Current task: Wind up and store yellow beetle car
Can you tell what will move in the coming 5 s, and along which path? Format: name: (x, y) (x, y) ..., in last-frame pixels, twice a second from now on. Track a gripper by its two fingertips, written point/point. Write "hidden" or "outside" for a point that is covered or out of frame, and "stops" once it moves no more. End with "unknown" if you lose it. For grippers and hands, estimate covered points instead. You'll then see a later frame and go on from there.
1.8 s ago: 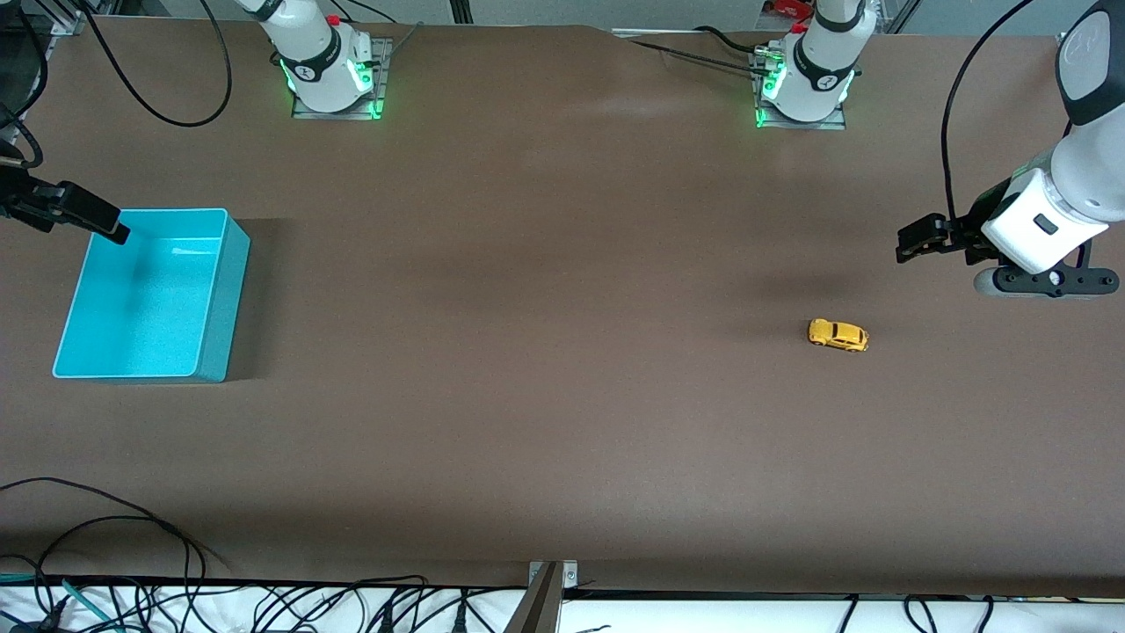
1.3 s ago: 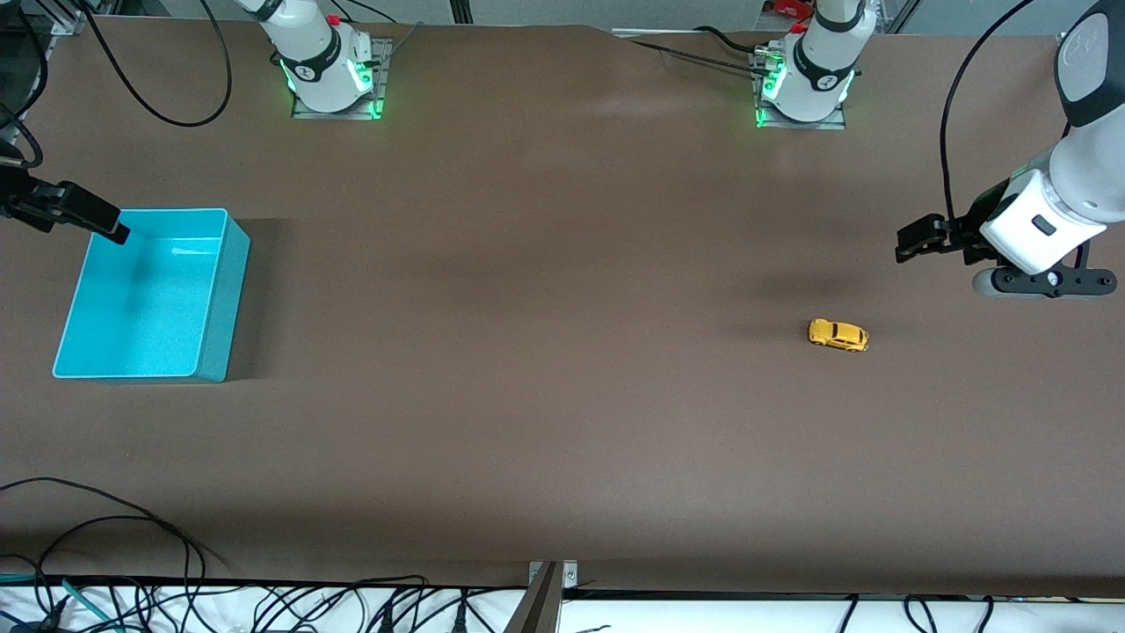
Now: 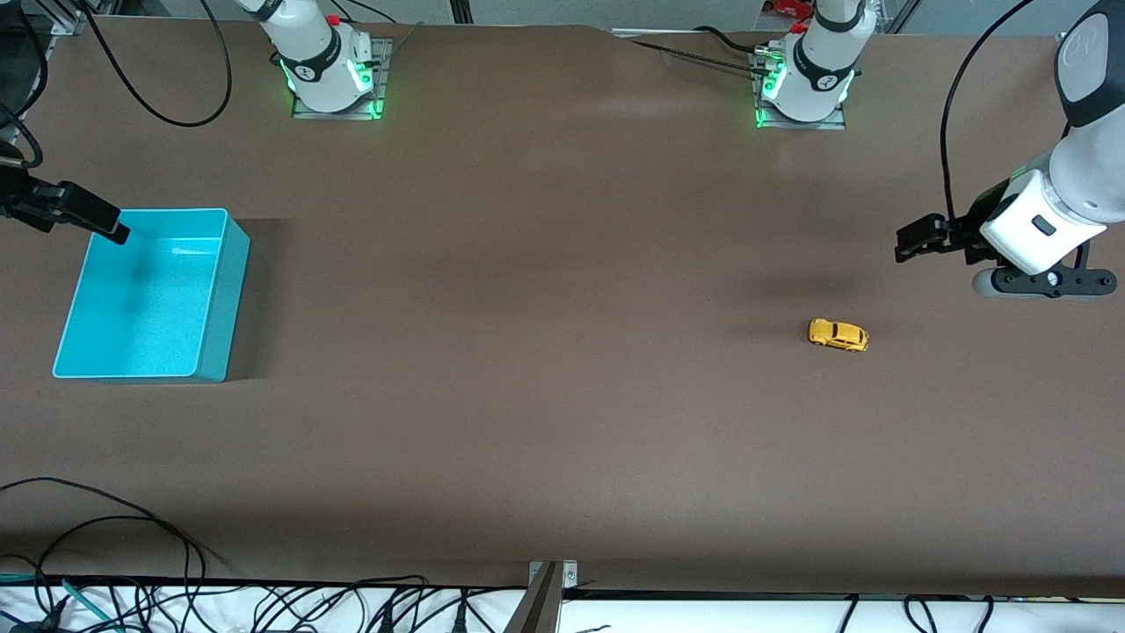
yellow beetle toy car: (838, 334) (838, 334) (838, 334) (838, 334) (838, 334) (838, 334) (838, 334) (838, 334) (838, 334) (823, 332) (804, 331)
robot's left gripper: (900, 255)/(964, 257) (903, 255)/(966, 257) (902, 256)/(965, 256) (905, 283)/(957, 257) (882, 338)/(906, 292) (860, 359)/(866, 312) (846, 355)/(850, 310) (843, 356)/(847, 312) (840, 349)/(844, 316) (837, 344)/(839, 324) (793, 340)/(794, 319)

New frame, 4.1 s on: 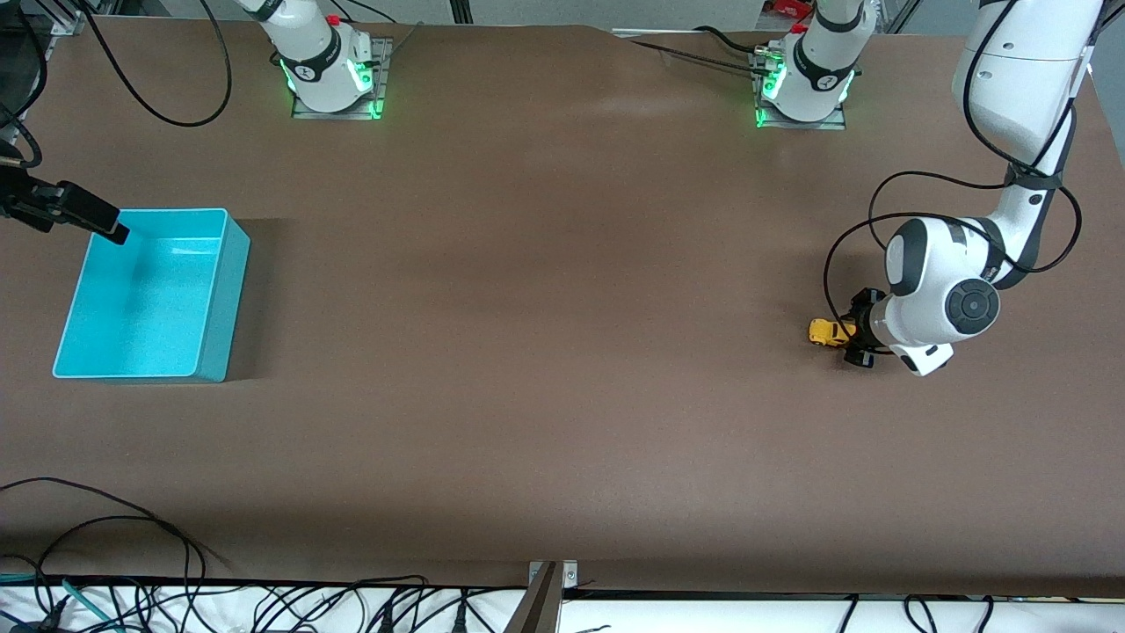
yellow beetle toy car: (838, 334) (820, 332) (801, 330) (796, 330) (825, 333) (845, 335) (861, 337) (868, 338) (868, 338) (871, 338) (835, 336)
robot's left gripper: (840, 346)/(843, 319) (831, 345)/(834, 324) (789, 339)/(791, 318) (797, 340)/(797, 319) (830, 344)/(831, 323) (858, 347)/(858, 326) (866, 347)/(866, 326) (873, 348)/(873, 327) stops

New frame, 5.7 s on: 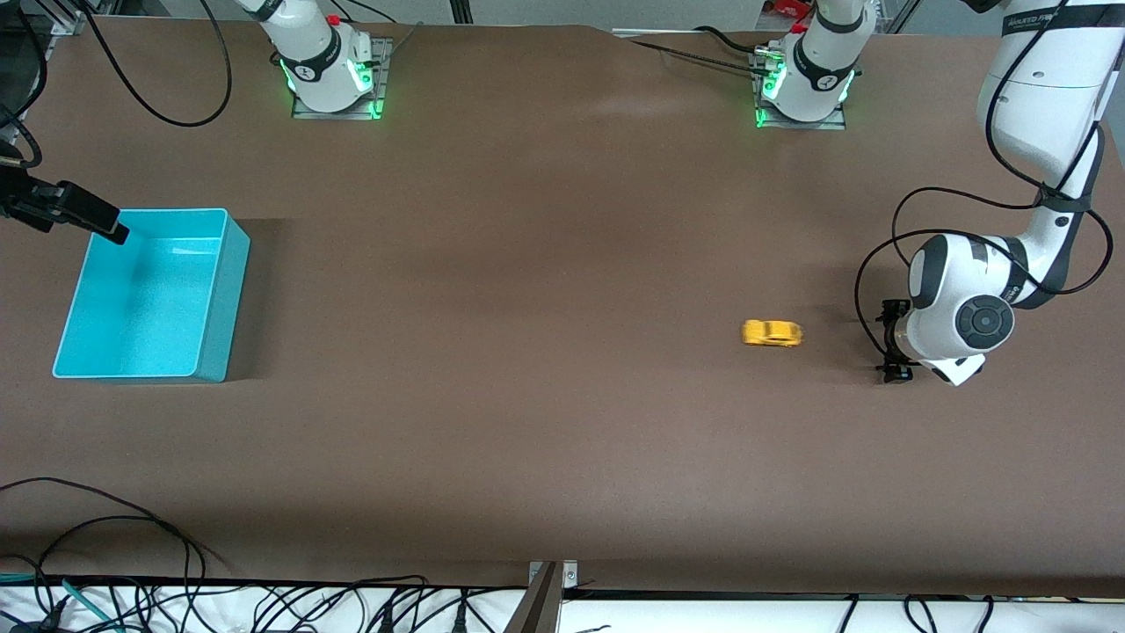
yellow beetle toy car: (772, 332) (530, 320) (333, 312) (281, 311) stops
robot's left gripper: (879, 366)/(878, 322) (883, 371)/(882, 326) (880, 369)/(883, 323) (885, 377)/(901, 331) (906, 351)/(946, 317) (928, 320)/(983, 301) (929, 320)/(986, 304) (932, 317)/(991, 307) (940, 309)/(1000, 302) stops
robot's right gripper: (53, 226)/(121, 237) (53, 226)/(121, 237) (53, 226)/(121, 237) (55, 226)/(123, 237) (58, 227)/(126, 237) (74, 234)/(139, 246) (123, 235)/(176, 264) (198, 270)/(219, 317) (249, 279)/(250, 325) (272, 289)/(269, 333) (279, 292)/(276, 325)

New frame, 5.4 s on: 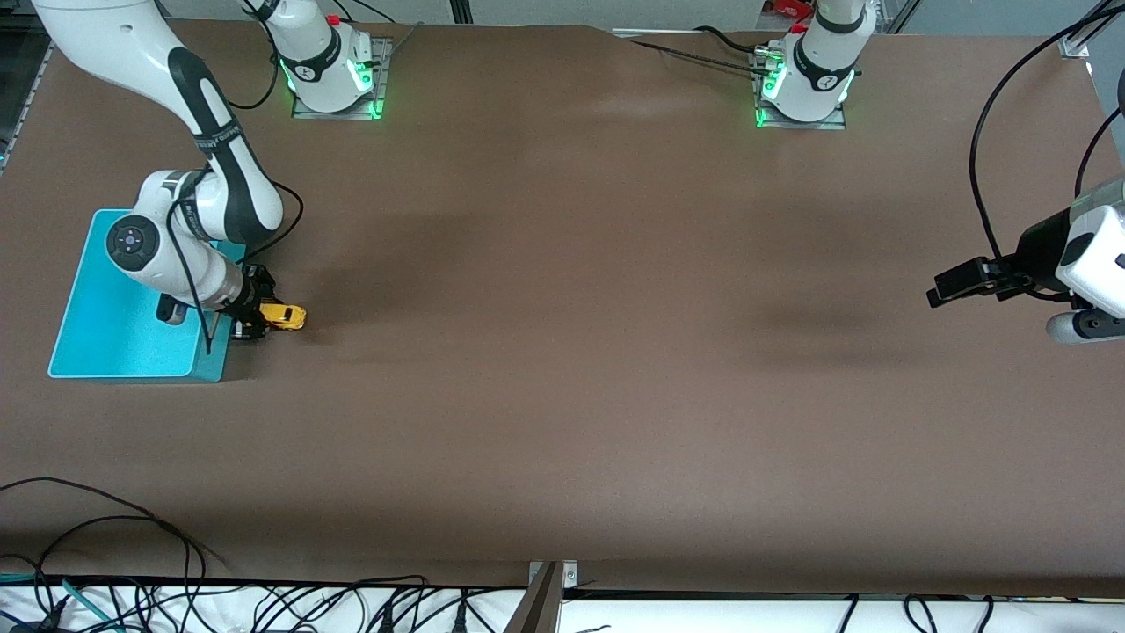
yellow beetle toy car: (278, 315) (201, 300) (140, 278) (157, 283) (178, 290) stops
robot's right gripper: (276, 306)/(272, 327) (214, 292)/(208, 316) (130, 263)/(127, 287) (169, 277)/(167, 299) (180, 280)/(178, 301) (162, 268)/(157, 313) (99, 223)/(103, 278) (59, 212)/(92, 258) (74, 239)/(136, 256) (95, 219)/(162, 228) (87, 207)/(155, 215)

